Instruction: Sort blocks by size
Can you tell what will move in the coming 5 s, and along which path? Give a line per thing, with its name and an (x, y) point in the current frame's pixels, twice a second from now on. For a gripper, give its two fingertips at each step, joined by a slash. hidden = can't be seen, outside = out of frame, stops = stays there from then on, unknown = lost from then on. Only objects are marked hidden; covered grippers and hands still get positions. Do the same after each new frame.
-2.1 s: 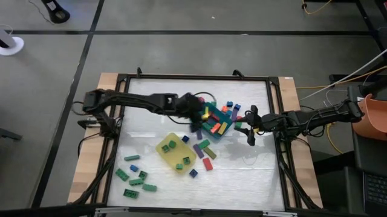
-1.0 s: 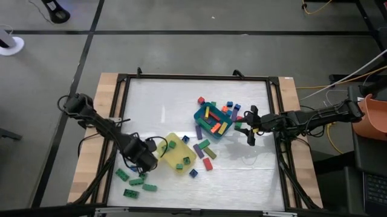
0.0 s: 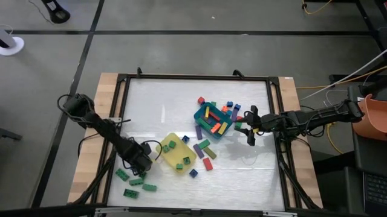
robot's left gripper: (136, 157)/(137, 162) (146, 161)/(146, 162) (188, 130)/(189, 132) (211, 109)/(212, 111) (209, 113)/(210, 118) (184, 166)/(184, 172) (167, 182)/(168, 187) (157, 187)/(158, 191) (155, 186)/(155, 191) stops

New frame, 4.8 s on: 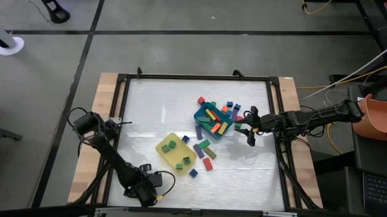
small blue brick: (230, 104) (230, 104) (230, 104) (230, 104) (230, 104) (230, 104) (230, 104) (230, 104) (229, 104) (197, 92) (170, 121)
small blue brick: (237, 107) (237, 107) (237, 107) (237, 107) (237, 107) (237, 107) (237, 107) (237, 107) (234, 105) (178, 84) (171, 83)
robot's left gripper: (154, 185)/(154, 190) (157, 186)/(157, 189) (183, 176)/(184, 179) (213, 122)/(214, 126) (213, 108)/(215, 111) (214, 109)/(215, 112) (213, 107)/(217, 112) (213, 105)/(216, 111) (212, 109)/(214, 115) (200, 116)/(202, 123) (185, 108)/(190, 113)
robot's right gripper: (234, 129)/(236, 122) (234, 129)/(236, 122) (234, 127)/(236, 120) (236, 123)/(238, 116) (241, 125)/(244, 119) (242, 117)/(246, 112) (238, 109)/(242, 104) (236, 108)/(240, 104) (235, 108)/(237, 105) (233, 104)/(233, 104) (229, 103)/(230, 102)

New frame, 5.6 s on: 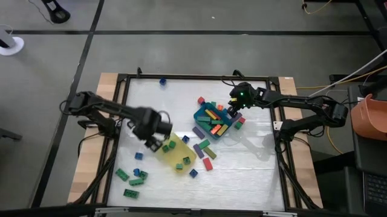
small blue brick: (138, 156) hidden hidden hidden hidden hidden hidden (180, 160) stops
robot's left gripper: (141, 139)/(146, 145) (134, 155)/(140, 159) (135, 155)/(141, 159) (138, 157)/(142, 160) (150, 164)/(154, 167) (170, 159)/(174, 162) (175, 145)/(180, 150) (173, 101)/(179, 104) (163, 77)/(169, 79) (160, 79)/(166, 82) (162, 81)/(167, 84)

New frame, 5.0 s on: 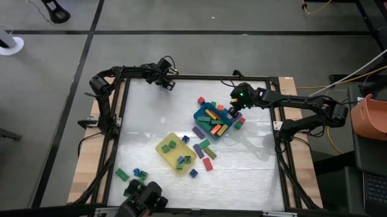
small green brick: (143, 175) (143, 175) (143, 175) (143, 175) (143, 175) hidden hidden hidden hidden hidden (152, 175)
robot's left gripper: (162, 81)/(167, 84) (168, 84)/(171, 86) (177, 128)/(178, 131) (179, 145)/(181, 151) (159, 157)/(165, 162) (139, 169)/(147, 172) (134, 174)/(142, 174) (134, 171)/(142, 172) (138, 173)/(141, 173) (143, 169)/(146, 169) (162, 153)/(164, 152)

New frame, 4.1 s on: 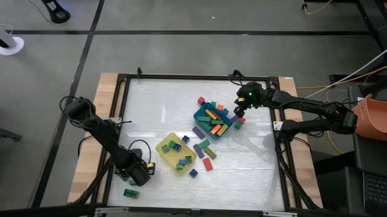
robot's left gripper: (139, 172)/(142, 173) (144, 167)/(147, 167) (166, 147)/(169, 147) (176, 154)/(179, 158) (156, 180)/(161, 183) (152, 169)/(157, 173) (150, 177)/(155, 180) (156, 174)/(161, 177) (160, 172)/(164, 176) (160, 171)/(164, 175) (159, 173)/(162, 178)

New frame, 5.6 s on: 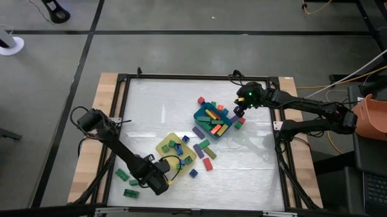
robot's left gripper: (160, 173)/(162, 178) (161, 174)/(162, 177) (175, 155)/(177, 159) (178, 146)/(181, 151) (182, 148)/(186, 152) (183, 149)/(187, 153) (183, 150)/(187, 154) (181, 151)/(185, 155) (178, 151)/(181, 156) (172, 148)/(175, 154) (171, 147)/(173, 153)
robot's right gripper: (235, 102)/(236, 101) (235, 102)/(236, 101) (235, 102)/(235, 101) (225, 108)/(226, 106) (204, 132)/(203, 130) (189, 150)/(189, 148) (185, 154)/(184, 152) (188, 153)/(188, 151) (199, 152)/(199, 150) (207, 156)/(207, 151) (208, 154)/(212, 148)

